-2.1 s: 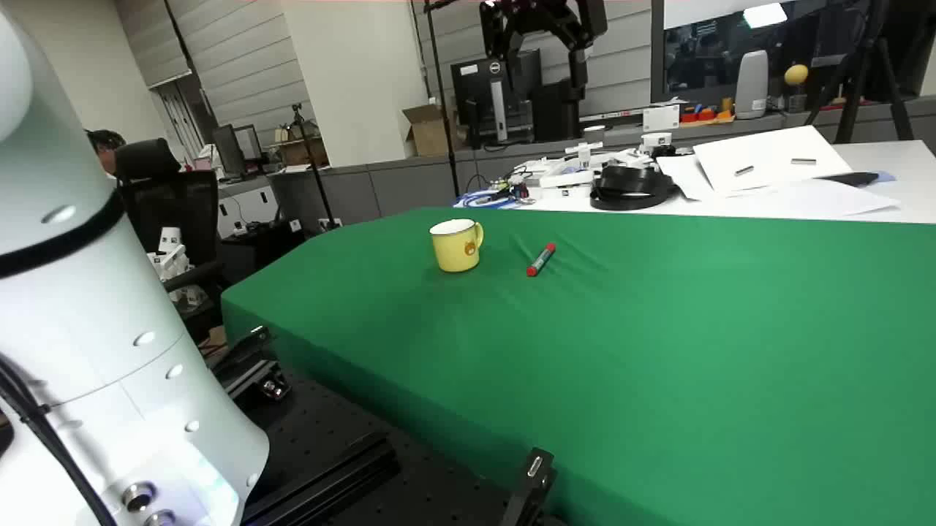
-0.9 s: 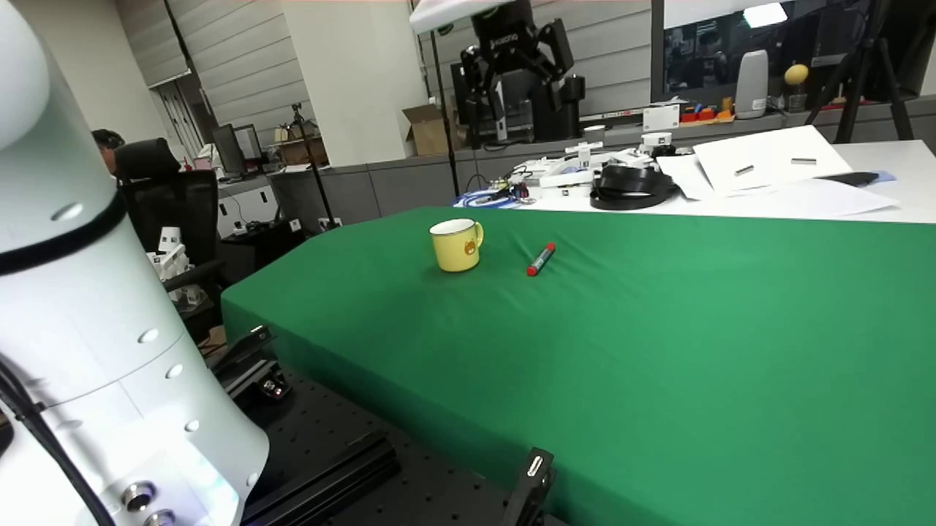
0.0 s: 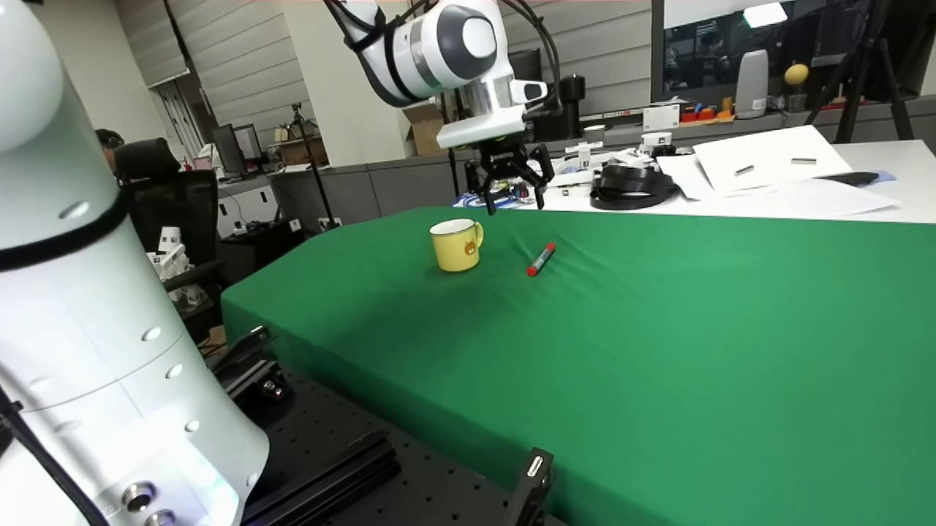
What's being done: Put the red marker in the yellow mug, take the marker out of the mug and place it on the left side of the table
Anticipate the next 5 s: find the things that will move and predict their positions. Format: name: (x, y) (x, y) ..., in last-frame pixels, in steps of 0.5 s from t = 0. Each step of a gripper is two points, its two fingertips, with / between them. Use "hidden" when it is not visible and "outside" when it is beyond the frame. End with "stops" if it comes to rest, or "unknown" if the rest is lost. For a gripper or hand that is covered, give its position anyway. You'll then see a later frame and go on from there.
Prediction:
red marker: (541, 260) (541, 260) (541, 260) (541, 260) (541, 260) (540, 260) (534, 258) (535, 251) (548, 228) (531, 200) (489, 191)
gripper: (540, 206)/(496, 212) (551, 226)/(507, 230) (556, 242)/(513, 242) (553, 253)/(510, 251) (548, 261)/(504, 257) (541, 271)/(505, 268) (531, 271)/(517, 270) (531, 266)/(521, 265) (546, 238)/(536, 238) (527, 198)/(517, 202) (444, 159)/(436, 163)

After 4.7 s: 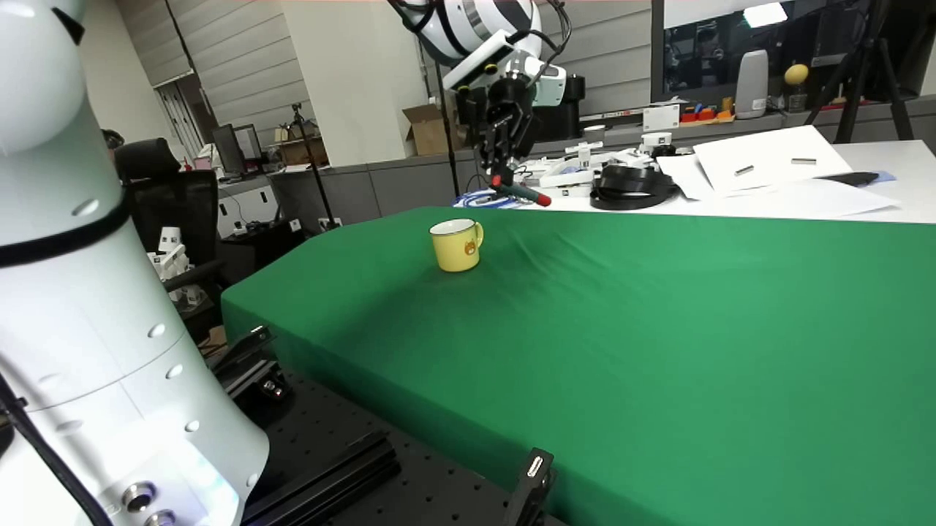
red marker: (521, 191) (473, 191) (424, 190) (415, 197) (433, 210) (448, 229) (455, 238) stops
gripper: (507, 186)/(498, 190) (413, 149)/(405, 153) (384, 158)/(379, 160) (392, 180)/(388, 180) (410, 195)/(406, 194) (428, 211)/(421, 209) (445, 196)/(427, 193) (484, 190)/(450, 186) (480, 183)/(440, 177) (461, 194)/(425, 190) (442, 204)/(410, 200)

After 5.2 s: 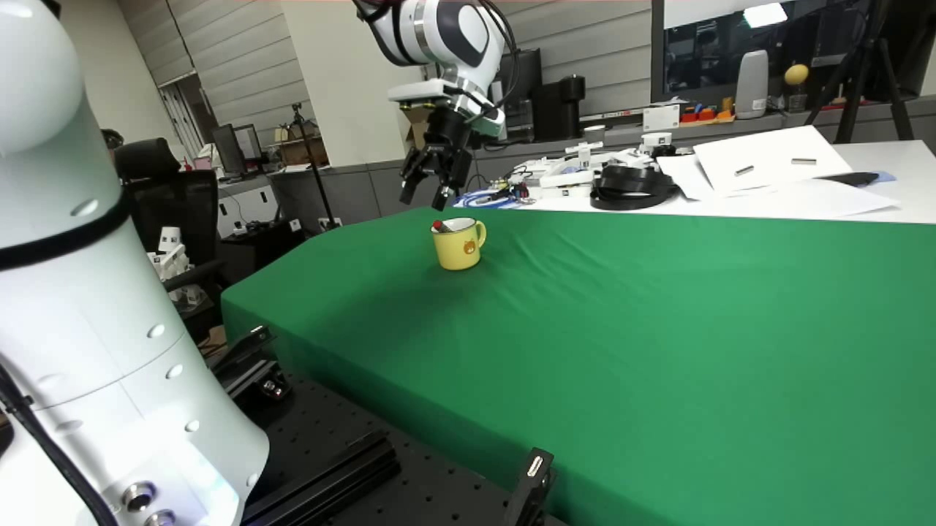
red marker: (455, 238) (455, 238) (455, 238) (455, 238) (455, 238) (454, 238) (453, 237) (445, 194) (432, 162) (412, 176) (391, 190)
gripper: (437, 210)/(407, 204) (427, 228)/(403, 218) (433, 234)/(411, 223) (440, 236)/(421, 222) (440, 238)/(427, 229) (437, 234)/(432, 230) (436, 234)/(432, 230) (426, 196)/(421, 193) (420, 143)/(414, 141) (414, 171)/(406, 168) (388, 198)/(379, 195)

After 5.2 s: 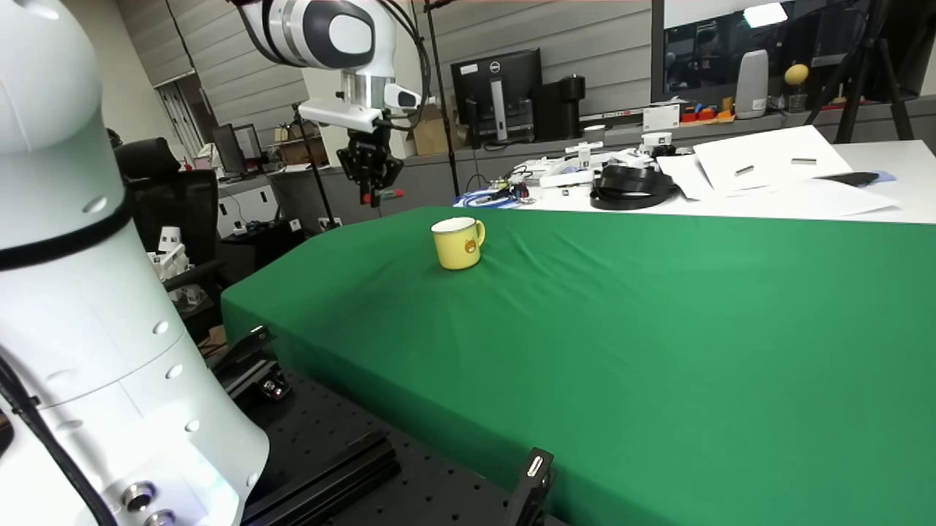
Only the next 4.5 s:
red marker: (383, 196) (366, 213) (363, 216) (364, 215) (372, 224) (374, 236) (374, 243) (376, 251) (379, 260) (380, 264)
gripper: (376, 206)/(367, 203) (354, 225)/(344, 223) (355, 225)/(345, 223) (355, 225)/(346, 223) (367, 233)/(358, 231) (372, 247)/(363, 246) (373, 254)/(364, 253) (376, 264)/(367, 263) (382, 269)/(368, 267) (386, 251)/(353, 245)

